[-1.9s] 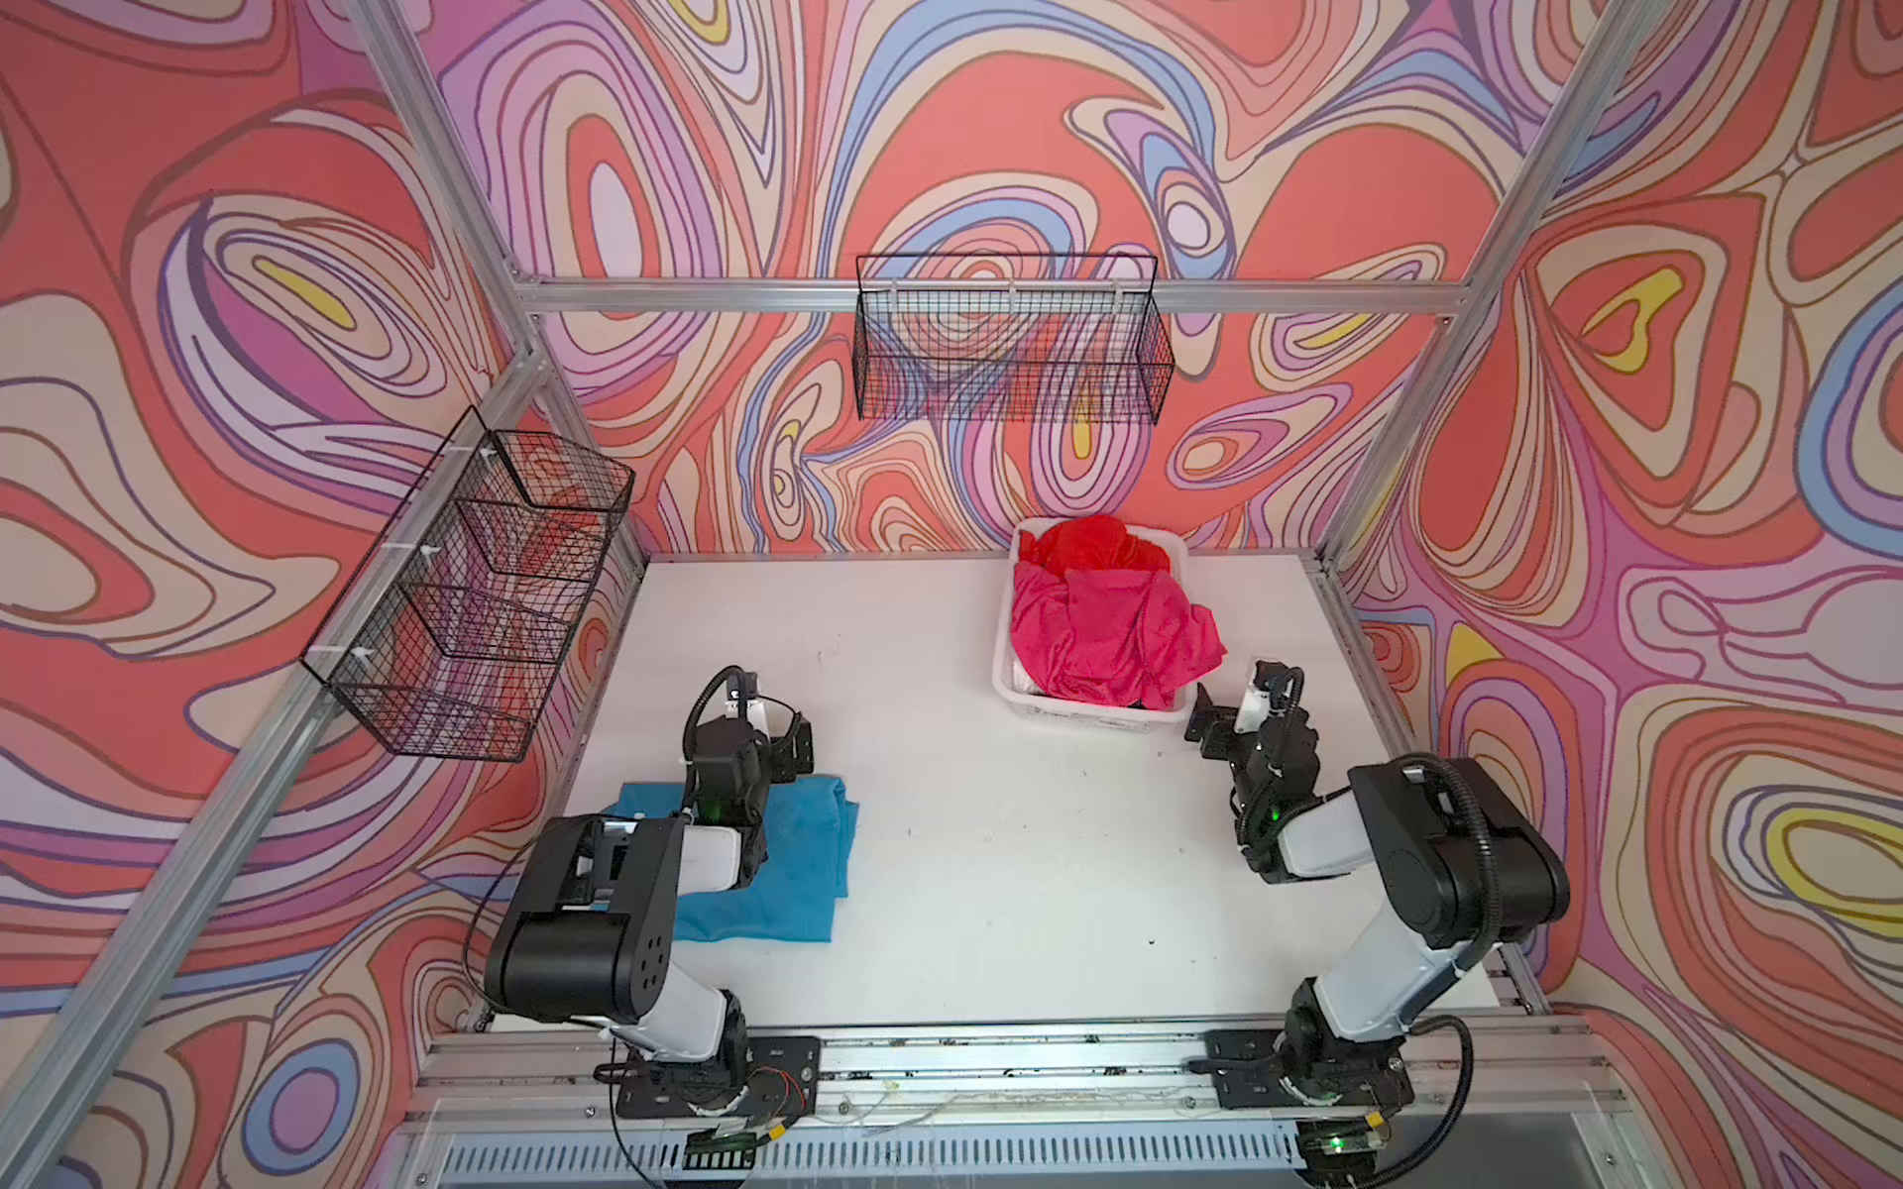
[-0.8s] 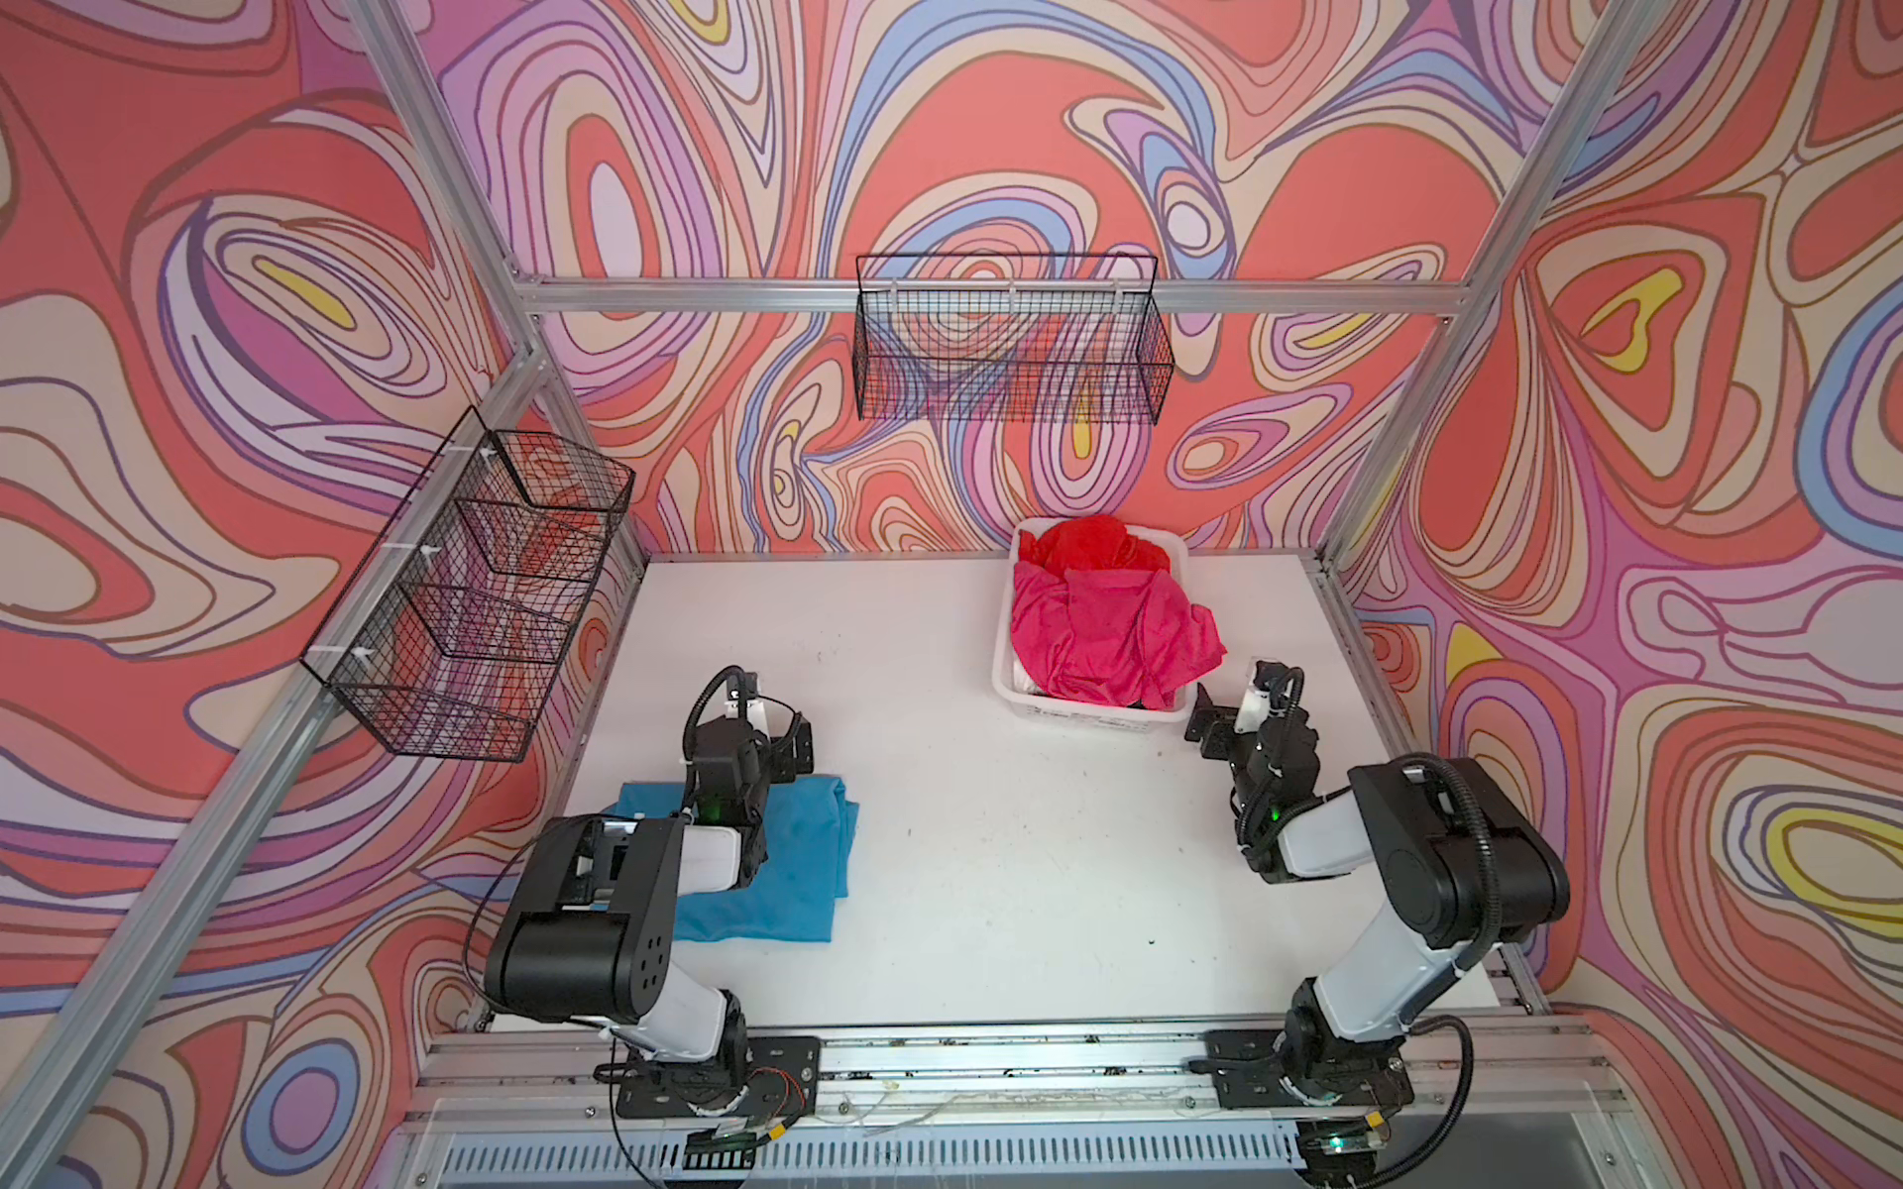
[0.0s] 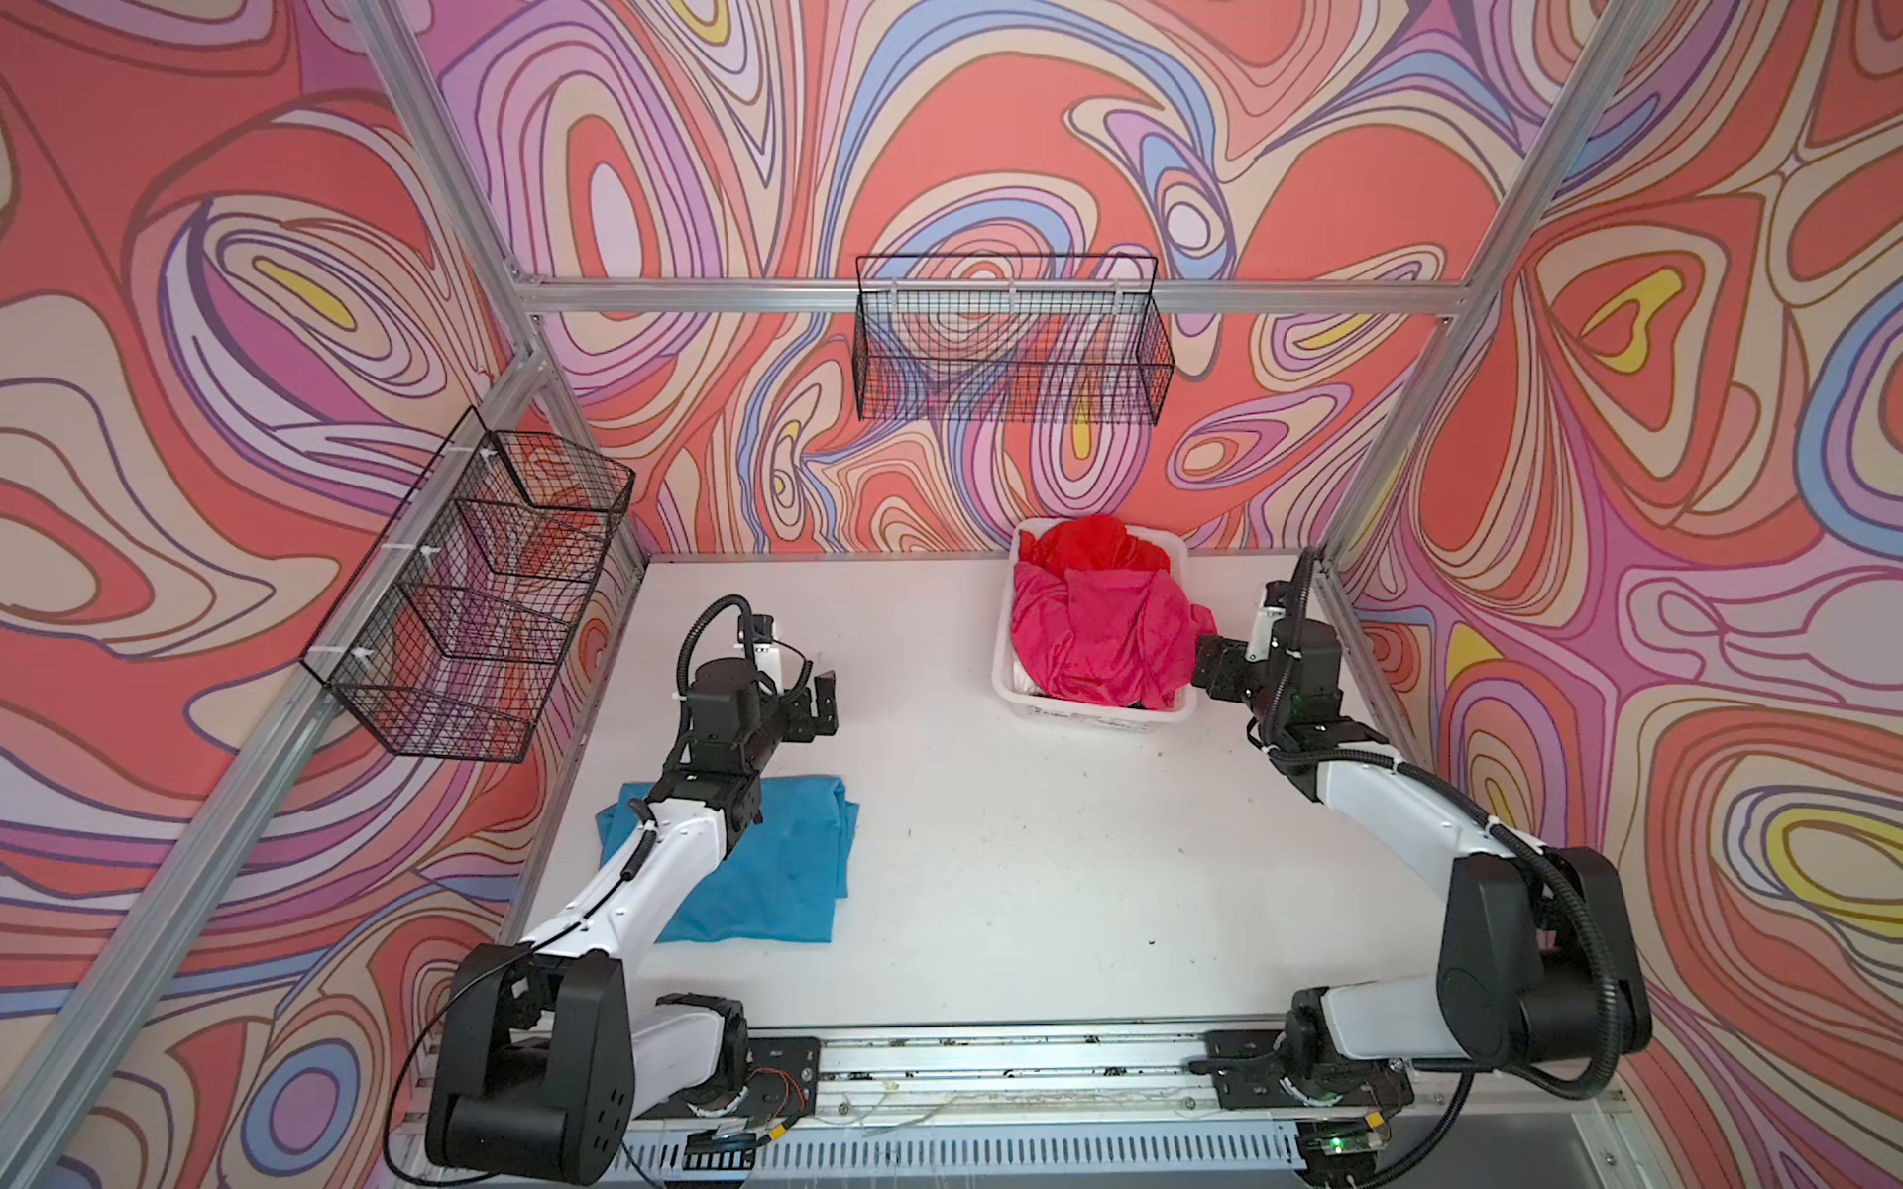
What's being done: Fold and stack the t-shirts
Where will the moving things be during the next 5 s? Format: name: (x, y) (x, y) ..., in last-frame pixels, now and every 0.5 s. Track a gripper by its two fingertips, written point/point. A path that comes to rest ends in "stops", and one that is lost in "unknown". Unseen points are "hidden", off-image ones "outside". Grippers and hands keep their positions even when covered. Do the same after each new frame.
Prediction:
pink t-shirt: (1109, 633) (1109, 636) (1148, 651) (1154, 648) (1204, 635) (1308, 630) (1327, 630) (1314, 639) (1299, 645) (1262, 592) (1152, 572)
white plastic laundry basket: (1091, 624) (1097, 624) (1133, 642) (1133, 642) (1174, 633) (1273, 627) (1292, 627) stops
red t-shirt: (1091, 559) (1094, 559) (1115, 574) (1115, 574) (1152, 566) (1246, 562) (1261, 564) (1263, 568) (1261, 571) hidden (1267, 580)
robot's left gripper: (760, 674)/(831, 675) (777, 695)/(846, 696) (791, 707)/(859, 709) (842, 725)/(903, 727) stops
robot's right gripper: (1196, 639)/(1259, 649) (1183, 682)/(1213, 687) (1234, 687)/(1288, 698) (1056, 705)/(1102, 701) (1060, 701)/(1065, 700) (1189, 682)/(1196, 681) (1227, 689)/(1234, 687) (1243, 618)/(1311, 616) (1283, 659)/(1285, 659) (1315, 492)/(1318, 492) (1221, 402)/(1222, 402)

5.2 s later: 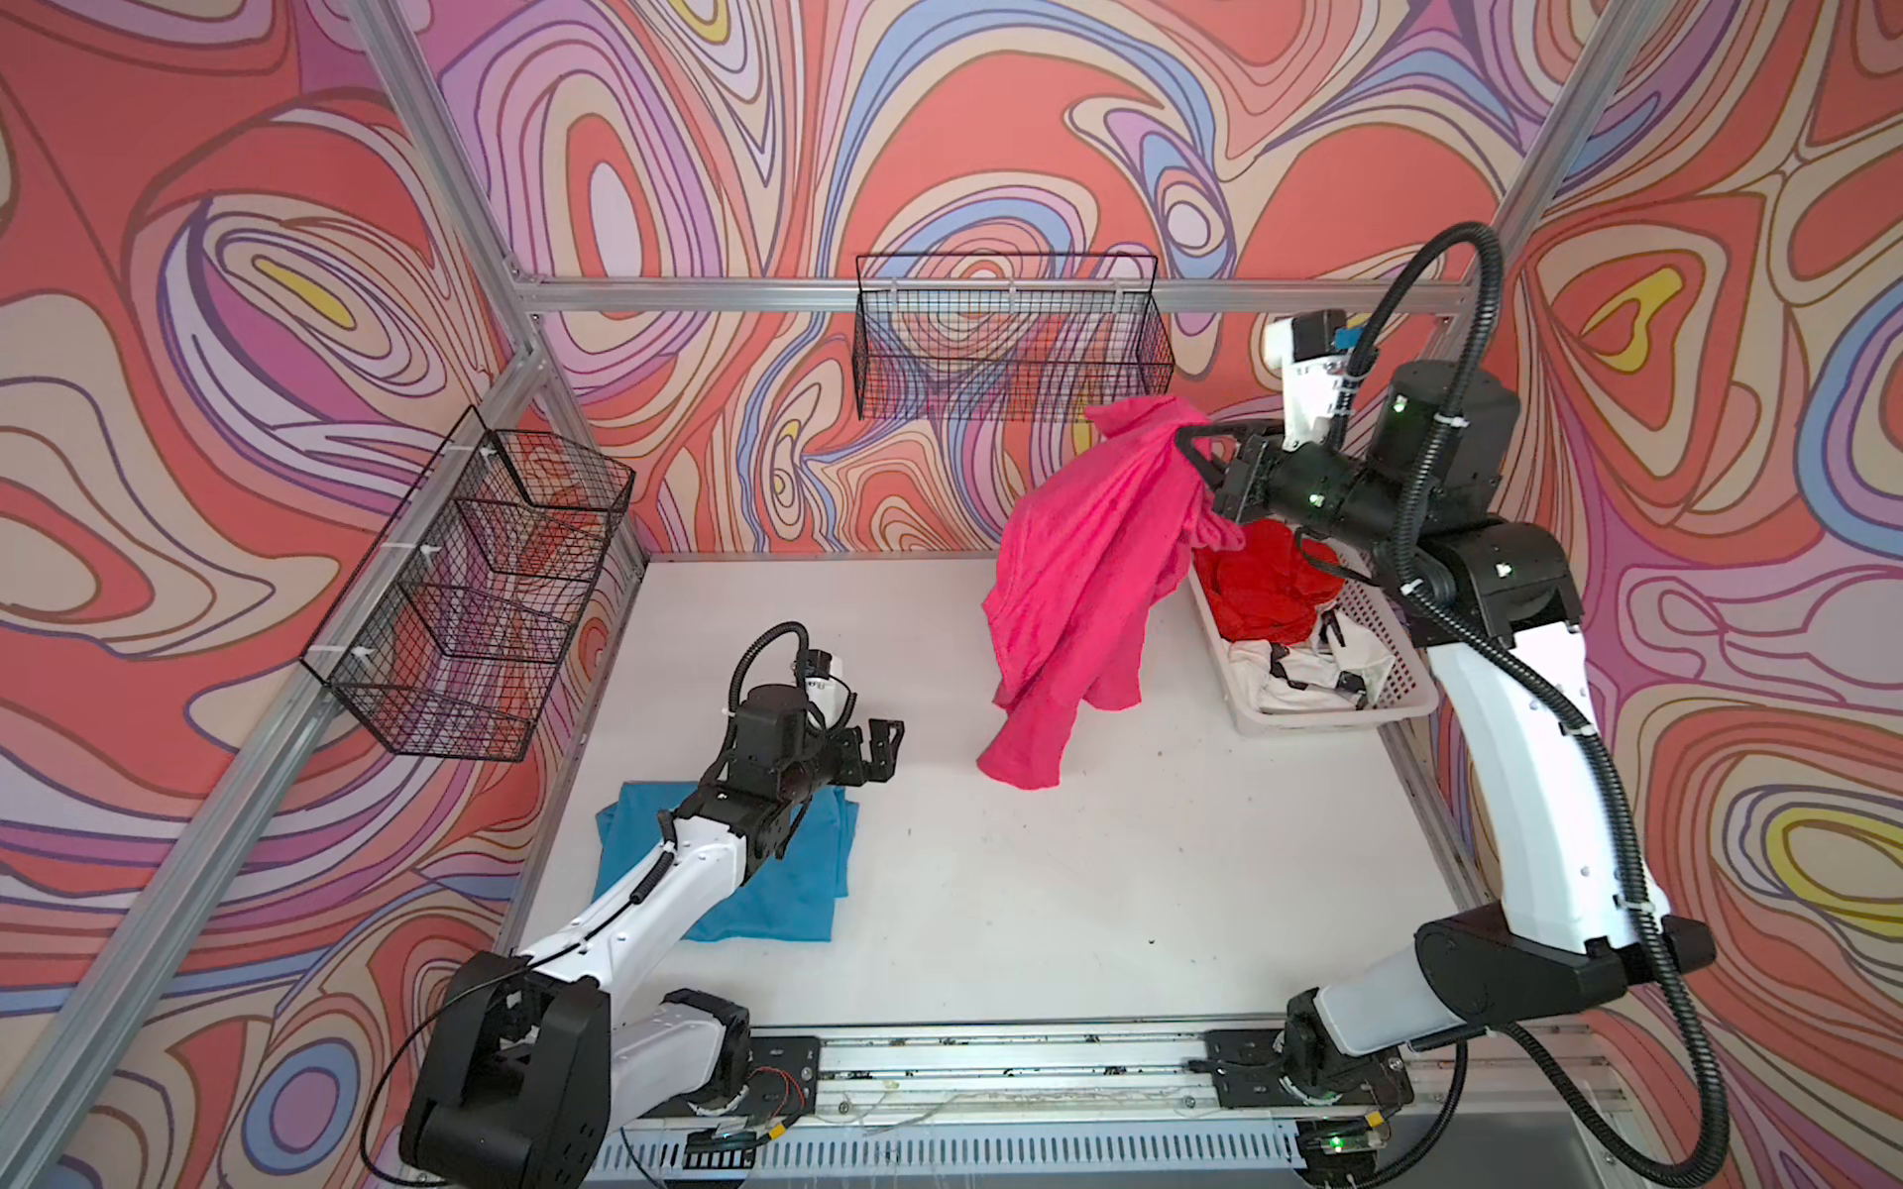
pink t-shirt: (1091, 577) (1091, 779) (1091, 779) (1091, 779) (1041, 776) (1050, 767) (1050, 767) (1050, 762) (1050, 754) (990, 712) (1051, 747)
robot's left gripper: (838, 725)/(902, 727) (858, 742)/(919, 748) (988, 808)/(1034, 821) (1012, 795)/(1013, 795) (990, 606)/(991, 606) (937, 689)/(984, 701) (901, 782)/(951, 788) (976, 811)/(1026, 828) (1010, 830)/(1019, 833) (961, 671)/(961, 671) (1030, 811)/(1046, 820)
robot's right gripper: (1179, 437)/(1180, 437) (1150, 717)/(1197, 721) (1150, 713)/(1202, 718) (1154, 752)/(1155, 752) (1055, 816)/(1088, 817) (1065, 780)/(1119, 782) (1074, 774)/(1081, 775) (1069, 710)/(1070, 710) (1070, 690)/(1071, 690) (1077, 625)/(1078, 625) (1163, 730)/(1164, 730)

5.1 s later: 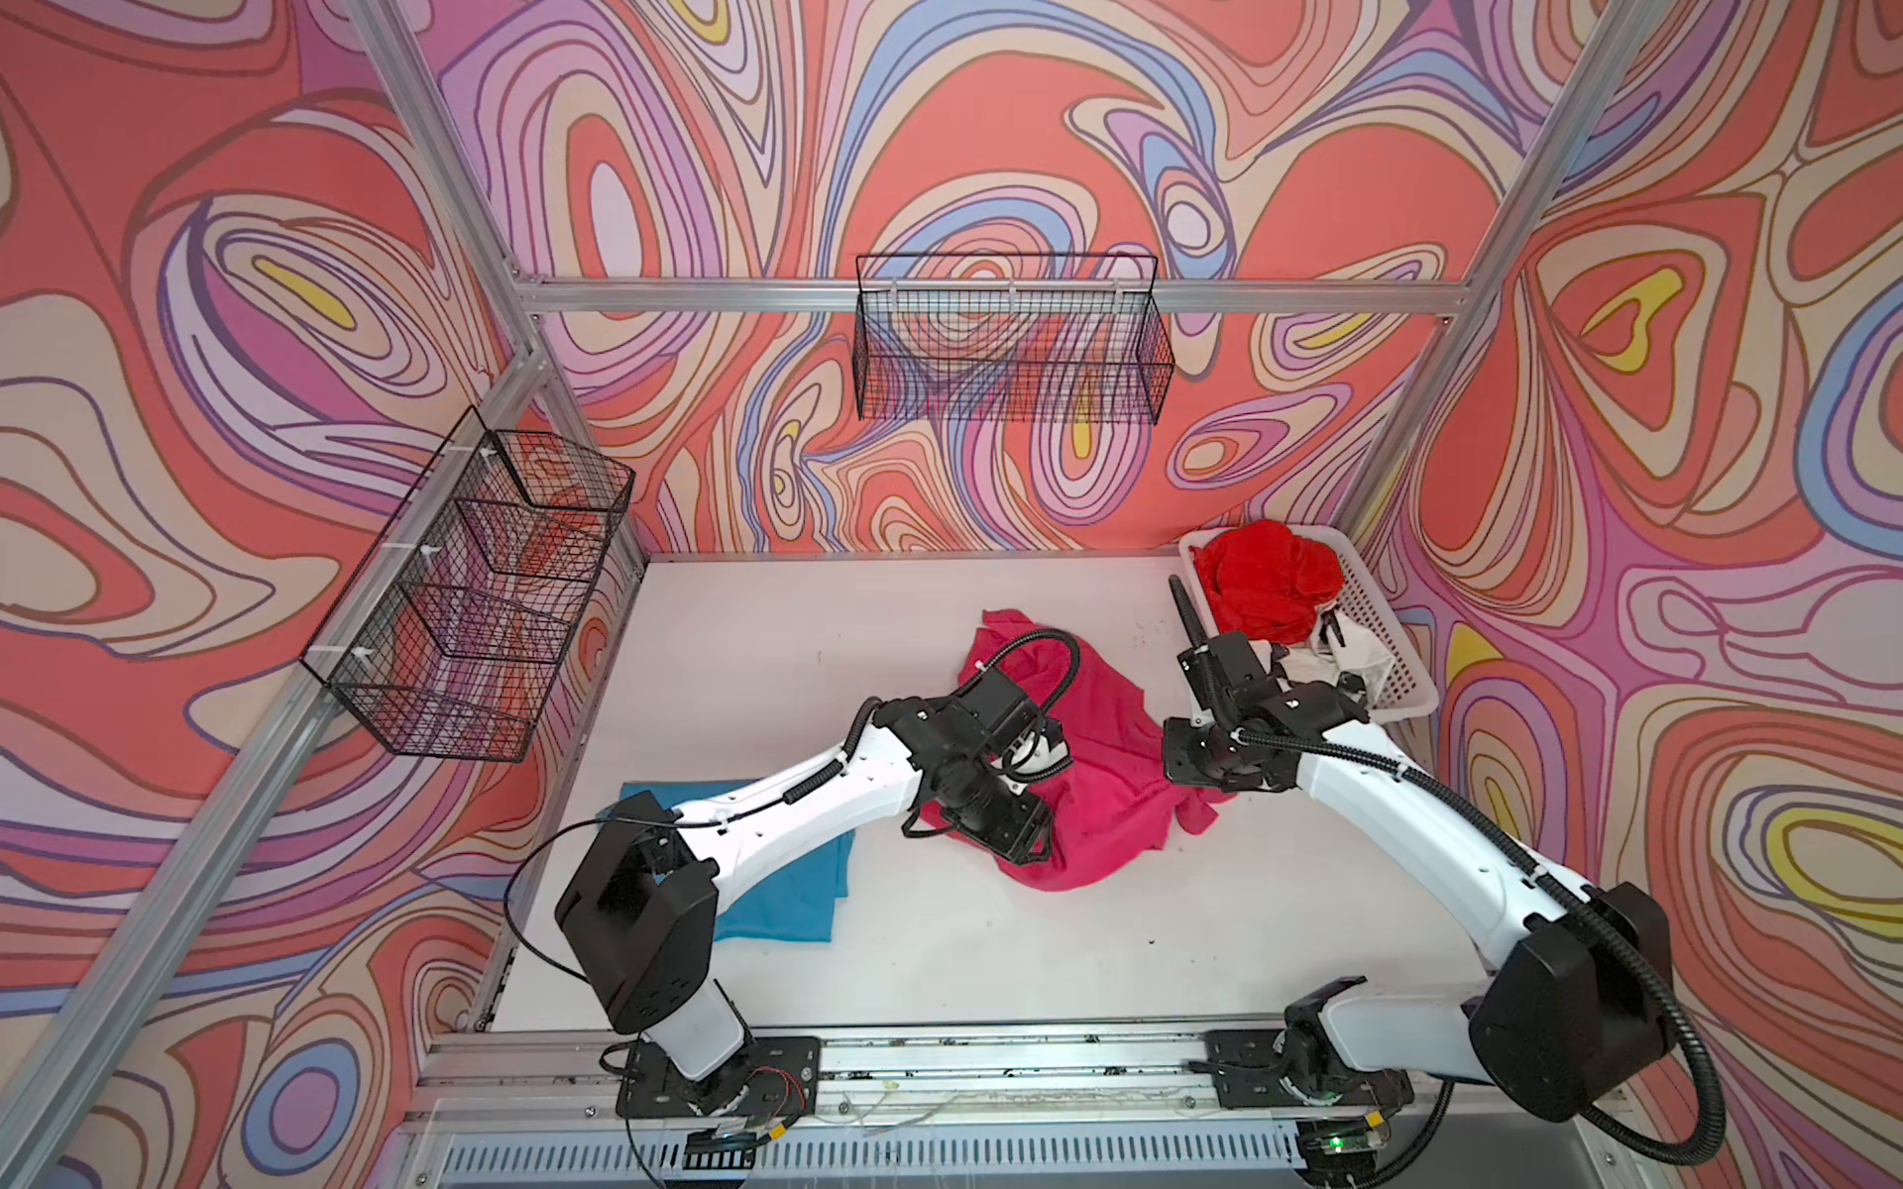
pink t-shirt: (1070, 758) (1065, 767) (1065, 767) (1038, 748) (1032, 746) (1017, 746) (1000, 746) (995, 734) (1005, 697) (998, 691) (990, 693)
folded blue t-shirt: (723, 859) (723, 859) (723, 859) (723, 859) (723, 859) (699, 863) (669, 867) stops
robot's left gripper: (1016, 838)/(1048, 855) (918, 761)/(965, 770) (912, 766)/(912, 766) (888, 769)/(888, 769) (901, 822)/(901, 822) (877, 829)/(877, 829) (814, 837)/(814, 837) (807, 814)/(807, 814) (816, 719)/(816, 719) (787, 698)/(787, 698) (785, 693)/(785, 693)
robot's right gripper: (1176, 762)/(1188, 763) (1150, 763)/(1190, 770) (1135, 800)/(1170, 806) (1110, 725)/(1142, 727) (1123, 705)/(1160, 708) (1106, 729)/(1140, 733) (1086, 732)/(1120, 735) (1072, 713)/(1106, 716) (1117, 703)/(1167, 709) (1177, 740)/(1218, 751) (1173, 767)/(1204, 776)

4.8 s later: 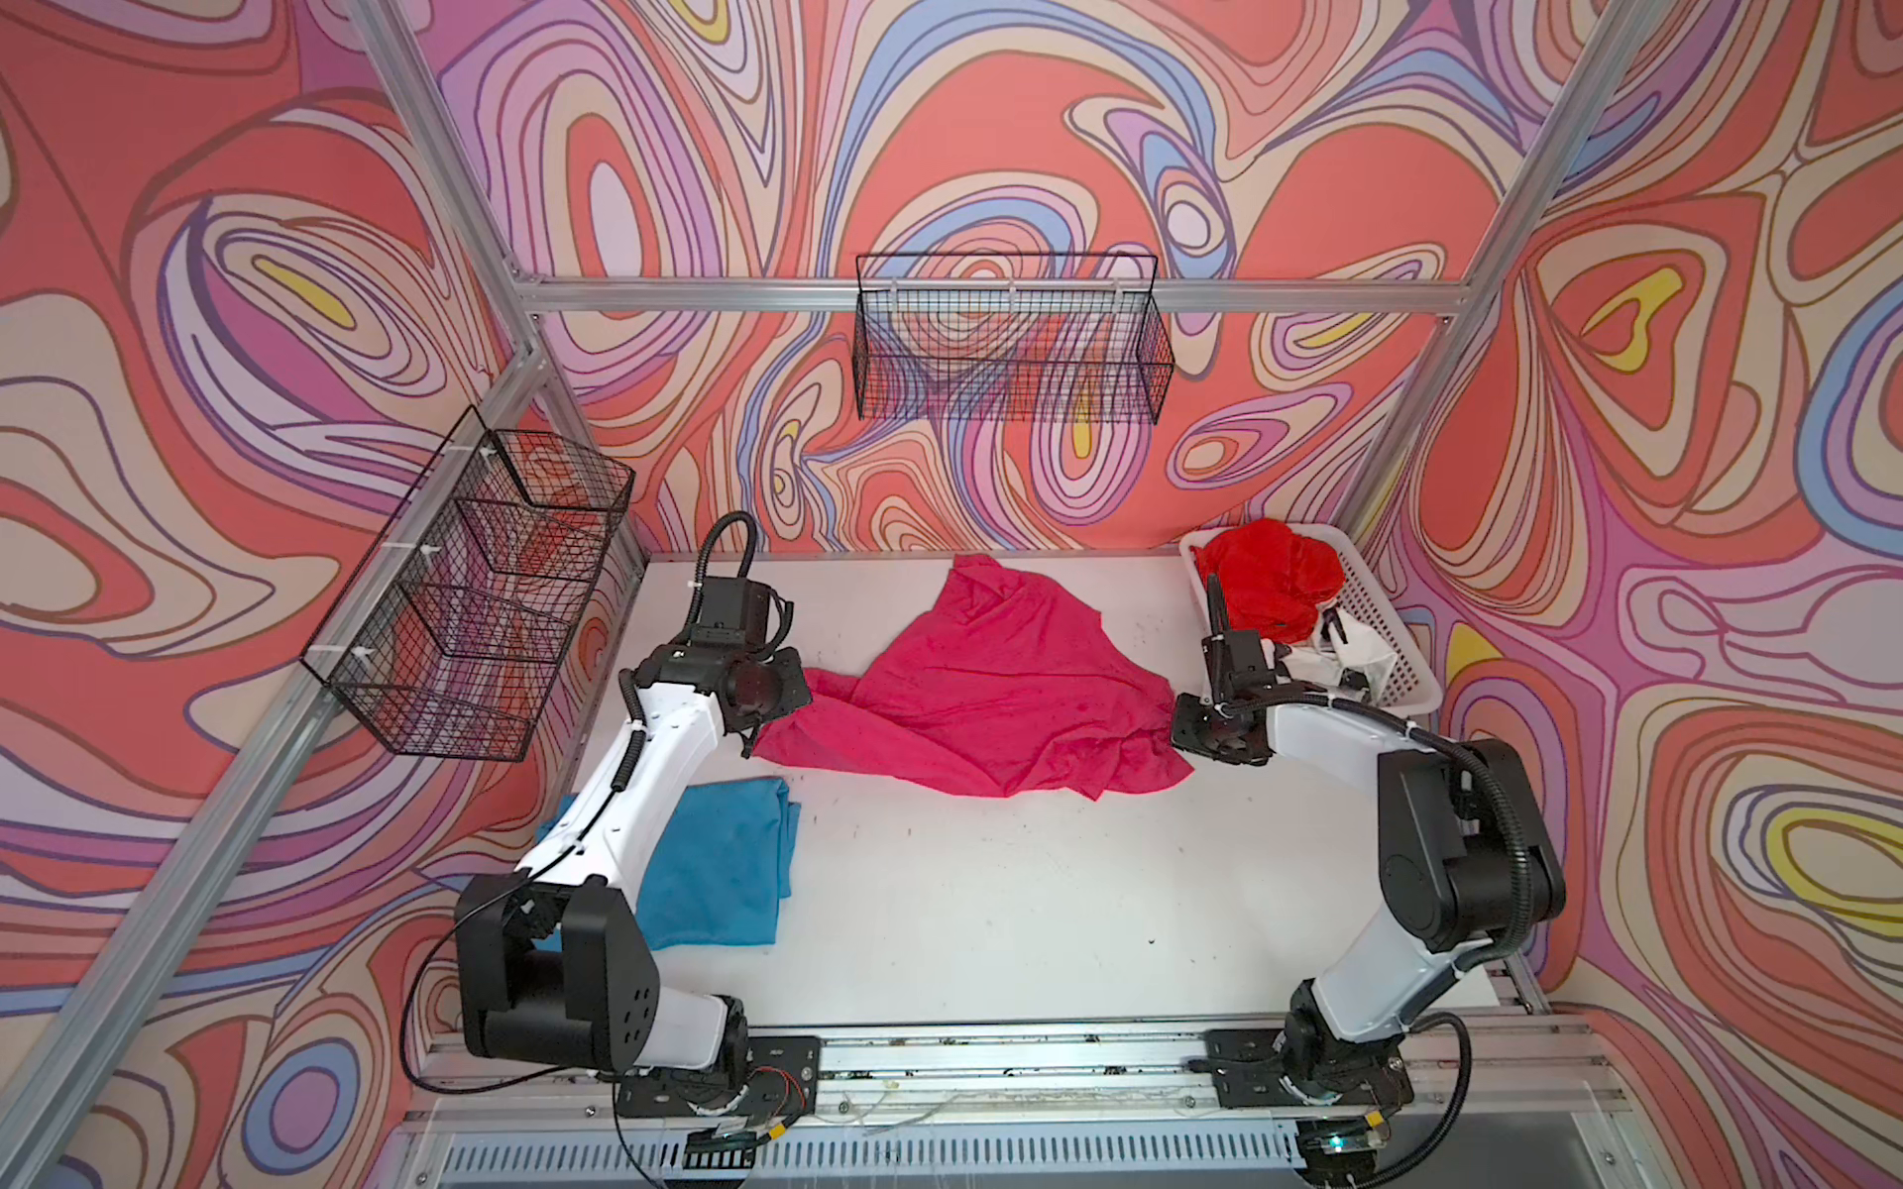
pink t-shirt: (990, 693) (990, 693) (990, 693) (995, 683) (1039, 721) (1070, 749) (1067, 776) (1067, 776) (1050, 737) (1038, 699) (996, 746)
robot's left gripper: (785, 693)/(785, 693) (781, 695)/(781, 695) (775, 696)/(775, 695) (782, 684)/(782, 684) (814, 778)/(814, 778) (857, 850)/(858, 849) (835, 840)/(880, 815) (895, 809)/(916, 803) (903, 635)/(903, 635) (886, 611)/(886, 611) (839, 630)/(839, 630)
robot's right gripper: (1172, 734)/(1202, 743) (1171, 759)/(1204, 768) (1171, 767)/(1172, 767) (1231, 665)/(1233, 666) (1311, 712)/(1313, 712) (1359, 727)/(1361, 727) (1293, 780)/(1295, 781) (1281, 767)/(1283, 768) (1313, 724)/(1315, 724) (1298, 679)/(1300, 680) (1353, 706)/(1355, 706)

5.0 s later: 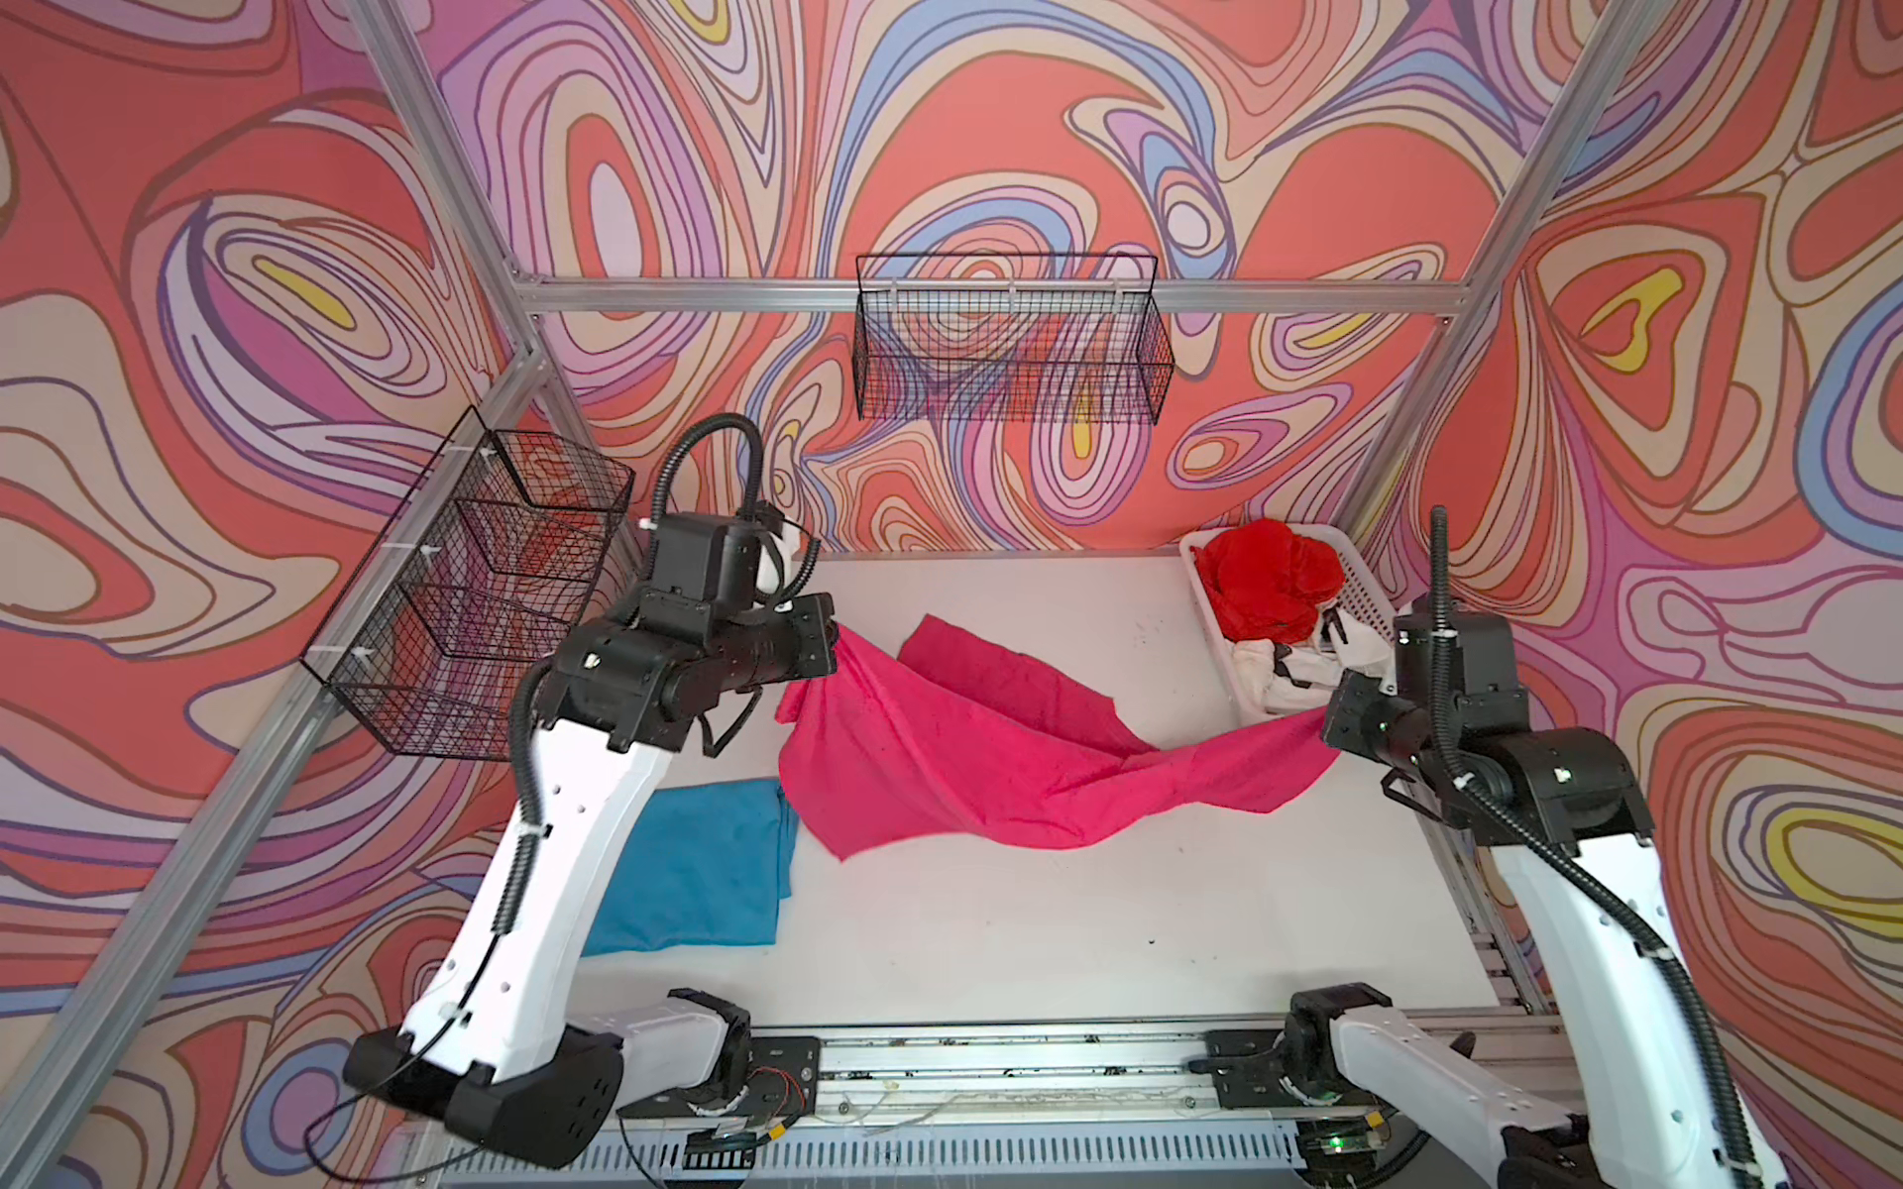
pink t-shirt: (996, 746) (1011, 776) (1013, 773) (1014, 773) (1016, 767) (1021, 747) (1020, 692) (1005, 594) (1043, 588) (990, 516) (1000, 513)
robot's left gripper: (838, 631)/(838, 631) (870, 678)/(915, 672) (835, 903)/(867, 889) (836, 914)/(859, 902) (851, 897)/(851, 897) (812, 743)/(812, 743) (766, 554)/(766, 554) (687, 425)/(687, 425) (704, 398)/(704, 398) (702, 330)/(702, 330) (709, 509)/(709, 509)
robot's right gripper: (1353, 706)/(1355, 706) (1297, 742)/(1299, 743) (1268, 784)/(1269, 784) (1262, 783)/(1263, 783) (1258, 787)/(1259, 787) (1267, 755)/(1268, 755) (1309, 533)/(1310, 533) (1469, 329)/(1471, 330) (1324, 277)/(1326, 277) (1269, 223)/(1270, 223) (1308, 396)/(1309, 396)

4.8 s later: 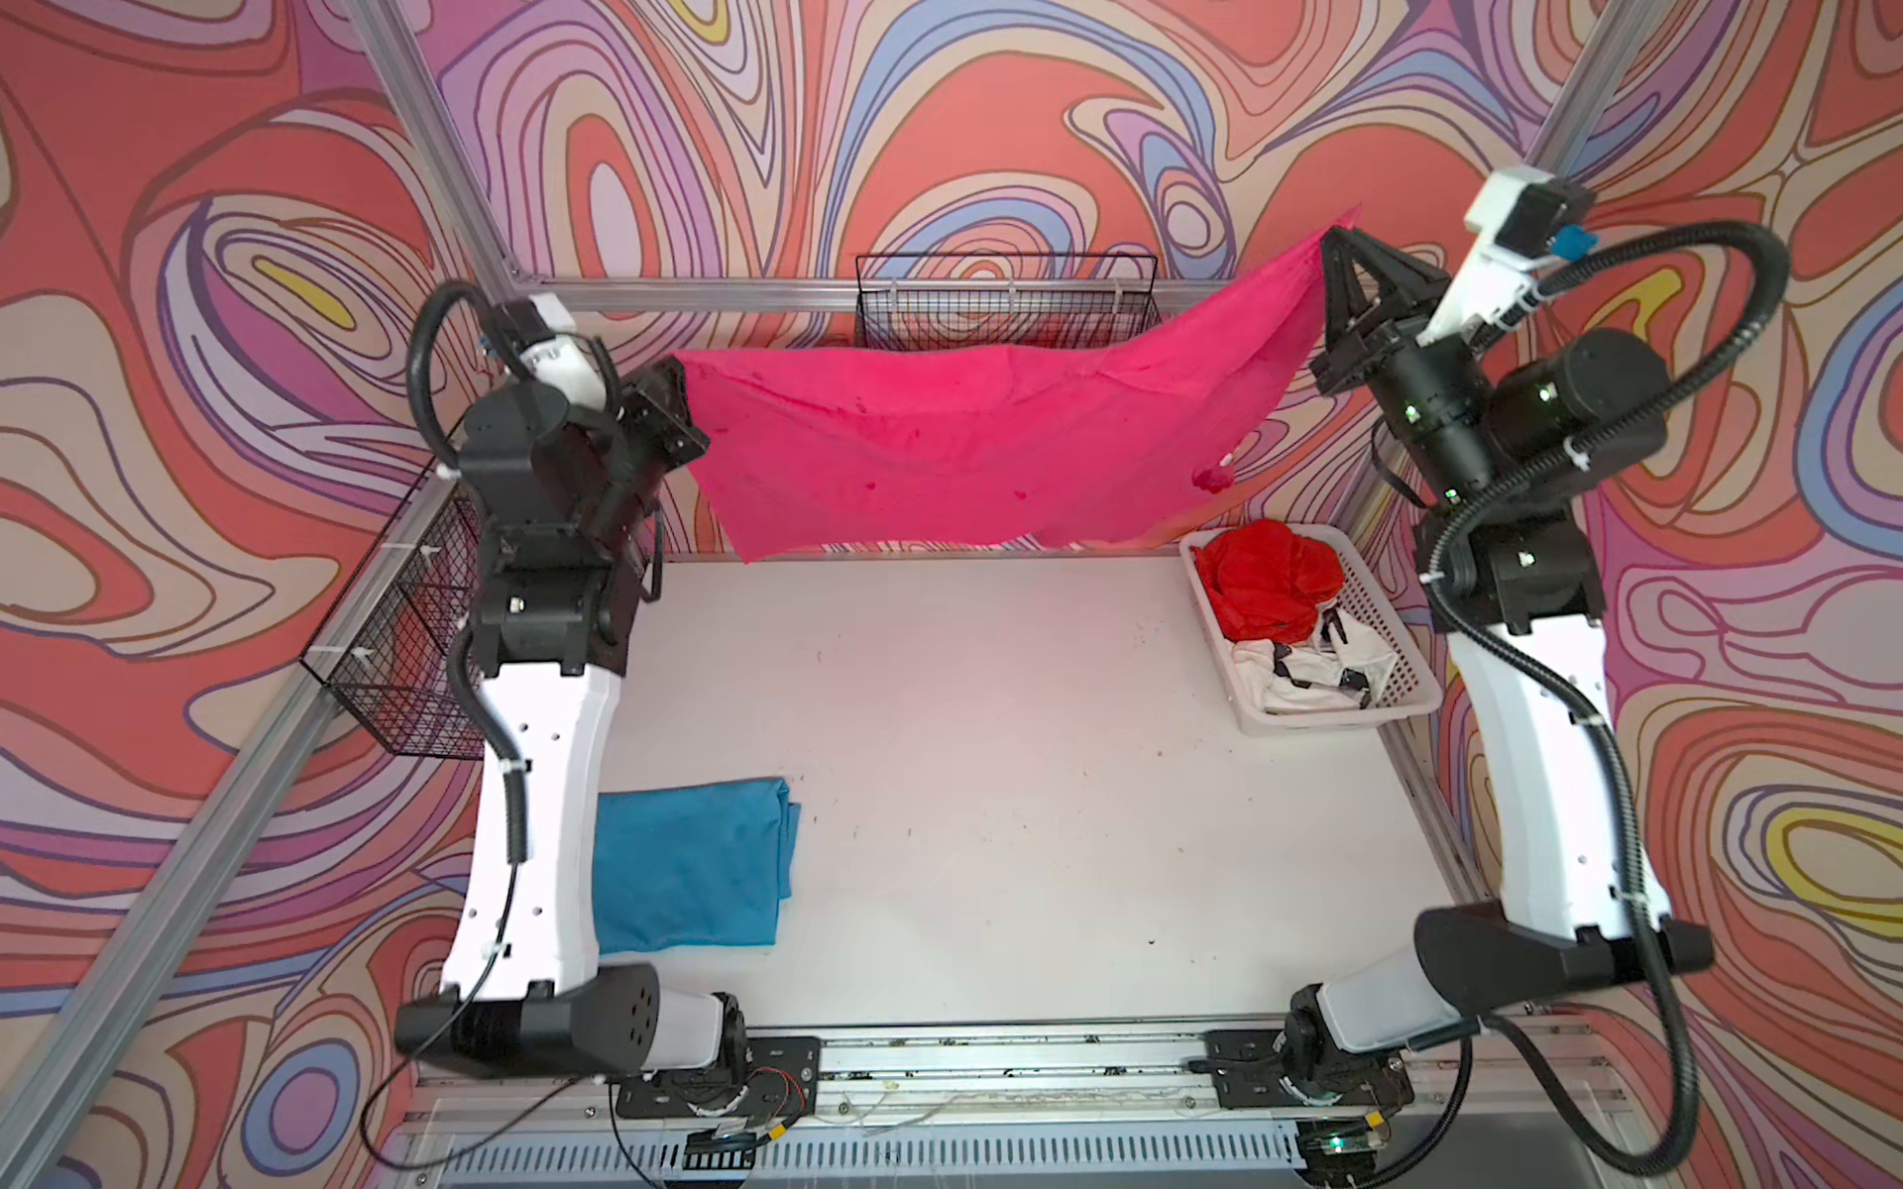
pink t-shirt: (996, 434) (1006, 630) (1008, 738) (1003, 758) (1002, 764) (1002, 764) (1003, 765) (1004, 769) (1005, 772) (1005, 784) (1005, 797)
robot's left gripper: (678, 366)/(678, 366) (761, 728)/(761, 728) (772, 852)/(772, 852) (770, 908)/(770, 907) (755, 874)/(773, 851) (868, 794)/(890, 778) (892, 808)/(914, 794) (905, 808)/(930, 794) (895, 714)/(917, 701) (875, 769)/(890, 759) (873, 782)/(885, 774)
robot's right gripper: (1328, 238)/(1329, 237) (1258, 649)/(1259, 650) (1288, 793)/(1289, 794) (1291, 860)/(1293, 862) (1263, 814)/(1301, 842) (1136, 741)/(1174, 753) (1125, 705)/(1160, 714) (1122, 714)/(1159, 721) (1093, 623)/(1132, 629) (1052, 689)/(1092, 690) (1019, 741)/(1063, 736)

